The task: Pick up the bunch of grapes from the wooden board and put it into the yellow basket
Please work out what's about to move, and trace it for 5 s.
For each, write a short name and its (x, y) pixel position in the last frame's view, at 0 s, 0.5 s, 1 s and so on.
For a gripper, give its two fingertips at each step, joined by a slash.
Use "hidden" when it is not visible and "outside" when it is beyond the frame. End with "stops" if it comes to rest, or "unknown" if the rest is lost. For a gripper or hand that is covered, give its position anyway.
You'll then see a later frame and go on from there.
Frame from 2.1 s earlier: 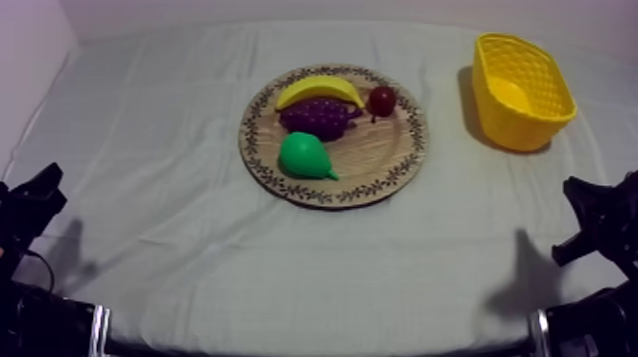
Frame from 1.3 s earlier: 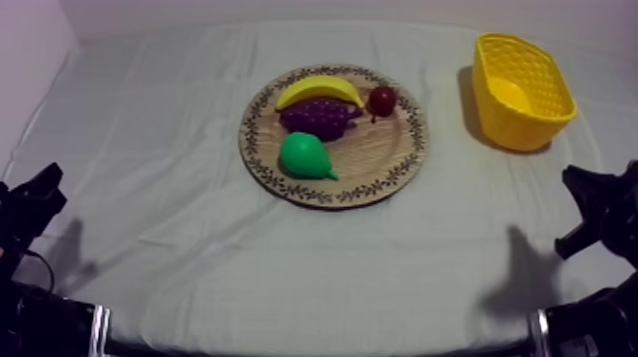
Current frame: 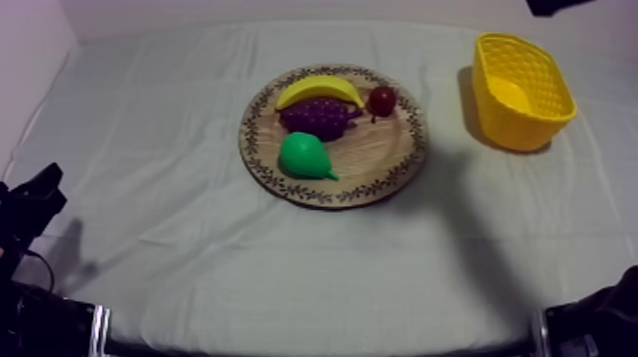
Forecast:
robot's right gripper: outside outside outside outside outside outside (343, 37)/outside (334, 70)/(360, 11) (319, 102)/(343, 48) (316, 128)/(337, 77) (307, 143)/(328, 93)

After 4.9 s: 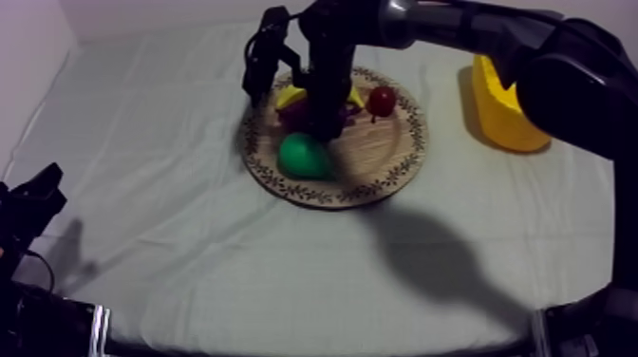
purple bunch of grapes: (316, 117) (315, 118) (315, 119) (324, 106) (348, 75) (386, 55) (448, 50) (509, 45) (533, 31) (523, 57) (525, 68)
green toy pear: (305, 158) (301, 167) (301, 174) (305, 170) stops
robot's right gripper: (310, 142)/(330, 92) (304, 149)/(324, 100) (309, 141)/(324, 105) (309, 141)/(323, 106) (323, 103)/(342, 70) (369, 79)/(398, 50) (450, 70)/(485, 53) (490, 46)/(529, 41) (507, 22)/(544, 23) (496, 54)/(530, 53) (500, 67)/(534, 67)

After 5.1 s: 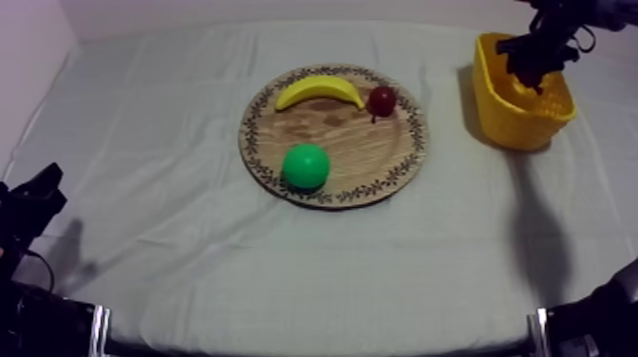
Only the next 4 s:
purple bunch of grapes: (526, 69) (513, 94) (524, 101) stops
robot's right gripper: (502, 68)/(535, 69) (502, 73)/(552, 76) (513, 76)/(567, 77) (534, 111)/(566, 109) (553, 171)/(569, 167) (574, 193)/(581, 191) (593, 193)/(595, 193) (590, 193)/(591, 193) (582, 190)/(583, 190)

